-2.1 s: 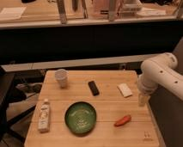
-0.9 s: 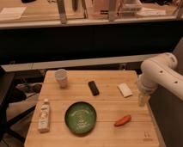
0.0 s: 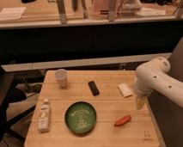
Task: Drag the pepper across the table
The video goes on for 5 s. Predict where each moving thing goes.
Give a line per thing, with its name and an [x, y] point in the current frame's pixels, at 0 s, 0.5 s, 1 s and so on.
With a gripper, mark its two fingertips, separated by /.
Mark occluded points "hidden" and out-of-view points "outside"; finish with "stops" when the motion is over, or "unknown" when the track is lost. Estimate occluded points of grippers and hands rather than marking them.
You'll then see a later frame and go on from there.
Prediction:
robot's right gripper: [140, 107]/[134, 86] [136, 111]/[128, 91] [132, 116]/[121, 96] [129, 118]/[118, 100] [129, 119]/[116, 101] [129, 121]/[115, 104] [131, 122]/[117, 105] [133, 124]/[118, 107] [134, 125]/[119, 108] stops

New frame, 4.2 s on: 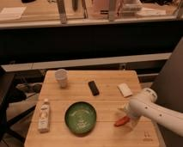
robot's right gripper: [134, 126]/[119, 109] [134, 126]/[119, 109] [134, 126]/[119, 110] [134, 127]/[120, 110] [134, 128]/[120, 110] [134, 128]/[120, 111] [133, 128]/[120, 111] [132, 126]/[121, 112] [131, 122]/[125, 113] [130, 117]/[129, 115] [130, 116]/[129, 115]

